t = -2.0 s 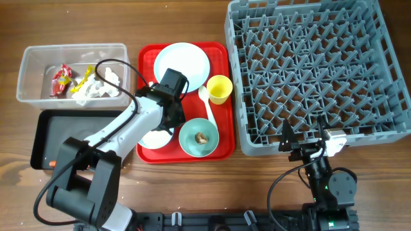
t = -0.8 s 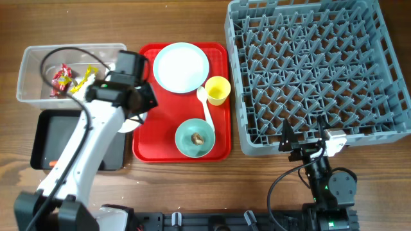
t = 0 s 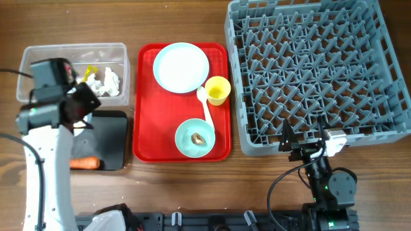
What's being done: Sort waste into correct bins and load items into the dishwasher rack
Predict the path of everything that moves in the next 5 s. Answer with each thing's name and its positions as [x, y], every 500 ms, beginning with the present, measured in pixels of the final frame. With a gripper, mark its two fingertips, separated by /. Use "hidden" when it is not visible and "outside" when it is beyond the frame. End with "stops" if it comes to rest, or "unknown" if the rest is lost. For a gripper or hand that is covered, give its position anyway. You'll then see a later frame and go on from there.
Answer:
light blue bowl: [73, 118] [79, 123] [83, 122] [85, 112] [74, 110] [63, 113] [67, 114] [73, 111] [82, 107] [120, 93] [148, 116]
white rice: [74, 122] [80, 126] [83, 129] [83, 130] [81, 134] [78, 139] stops
robot's left gripper: [85, 101]/[85, 101] [79, 102]/[79, 102] [101, 109]/[102, 109] [93, 106]/[93, 106] [74, 107]/[74, 107] [57, 113]/[57, 113] [61, 113]/[61, 113] [67, 109]/[67, 109] [77, 104]/[77, 104] [125, 86]/[125, 86] [167, 115]/[167, 115]

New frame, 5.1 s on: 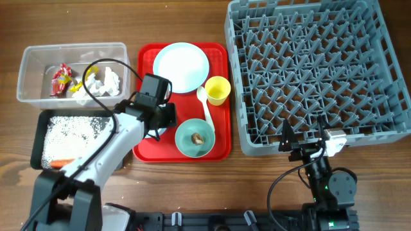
brown food scrap: [198, 139] [198, 139] [198, 139] [198, 139] [198, 139] [198, 139] [180, 137] [121, 127] [85, 137] [84, 149] hidden
robot's left gripper: [166, 116]/[167, 116] [159, 109]/[174, 109] [182, 98]/[213, 105] [185, 123]/[206, 128] [188, 133]/[206, 136] [192, 138]/[205, 139] [193, 134]/[199, 135] [119, 110]/[125, 107] [74, 138]/[85, 123] [94, 96]/[104, 87] [147, 54]/[160, 49]

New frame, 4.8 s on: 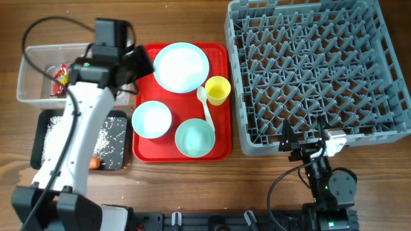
yellow cup: [218, 90] [218, 90] [218, 90] [218, 90] [218, 90] [217, 92] [184, 43] [202, 49] [218, 55] [226, 58] [230, 62]
robot's left gripper: [140, 64]/[152, 58] [148, 53]/[159, 49] [170, 53]/[170, 53] [203, 78]/[210, 77] [208, 90]/[214, 89] [208, 94]/[208, 94] [176, 47]/[177, 47] [194, 43]/[194, 44] [215, 52]/[216, 52] [221, 55]/[221, 55] [225, 57]/[225, 58]
robot's right gripper: [286, 120]/[318, 116] [292, 116]/[325, 113] [294, 79]/[332, 73] [265, 62]/[293, 58] [260, 71]/[287, 70] [260, 73]/[286, 73] [248, 74]/[266, 63] [240, 81]/[245, 56] [237, 84]/[239, 54] [229, 87]/[230, 55] [228, 82]/[230, 54]

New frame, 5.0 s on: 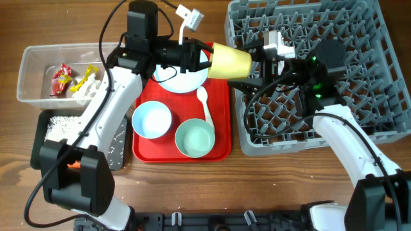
yellow cup: [230, 62] [229, 62] [228, 61] [229, 61] [228, 61] [227, 62] [229, 63] [231, 63] [246, 48] [272, 28] [315, 15]
robot's left gripper: [225, 57]/[225, 58] [225, 57]/[225, 57] [225, 57]/[225, 57] [225, 57]/[225, 57] [226, 58]/[226, 58] [226, 58]/[226, 58] [225, 58]/[225, 58] [225, 58]/[225, 58] [215, 50]/[216, 52] [204, 44]/[205, 45] [200, 47]/[202, 48]
robot's right gripper: [228, 82]/[230, 54] [227, 83]/[229, 54] [227, 81]/[229, 55] [227, 86]/[228, 53] [227, 80]/[229, 54] [228, 85]/[228, 53] [228, 82]/[229, 52] [228, 75]/[230, 55] [229, 73]/[231, 53] [273, 29]/[284, 27] [306, 27]/[326, 31]

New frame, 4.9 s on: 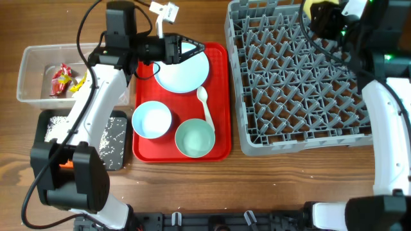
yellow cup: [319, 8] [299, 43] [288, 61] [288, 61] [288, 60] [288, 60] hidden hidden [288, 60] stops
light blue plate: [181, 67] [181, 67] [181, 67] [181, 67] [181, 67] [181, 67] [192, 45] [225, 24] [312, 30] [320, 43] [323, 39]
robot's left gripper: [201, 46]/[204, 47] [195, 50]/[199, 49] [193, 49]/[200, 49] [183, 47]/[189, 46] [157, 54]/[165, 51] [157, 56]/[164, 52] [154, 56]/[163, 52] stops
robot's right gripper: [313, 9]/[334, 14] [286, 48]/[305, 49] [277, 56]/[306, 55] [267, 32]/[297, 28] [189, 52]/[209, 40] [196, 62]/[210, 53] [202, 56]/[202, 56] outside [357, 0]/outside [336, 21]/[342, 17] [304, 17]/[327, 4]

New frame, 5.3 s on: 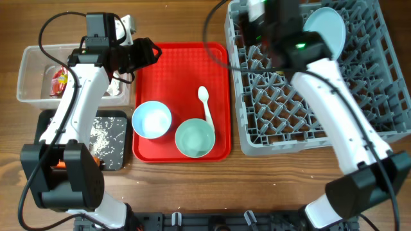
white plastic spoon: [206, 108] [206, 108] [206, 108] [206, 108] [208, 109] [209, 84] [266, 56] [262, 63] [264, 65] stops
robot's left gripper: [146, 57]/[160, 51] [82, 44]/[103, 30] [71, 52]/[95, 33] stops
robot's right gripper: [237, 20]/[254, 13] [198, 82]/[212, 76] [200, 103]/[213, 97] [201, 109]/[212, 103] [205, 105]/[208, 103] [204, 78]/[204, 77] [263, 47]/[264, 47] [256, 50]/[268, 48] [221, 70]/[231, 65] [206, 116]/[214, 108] [203, 126]/[209, 118]

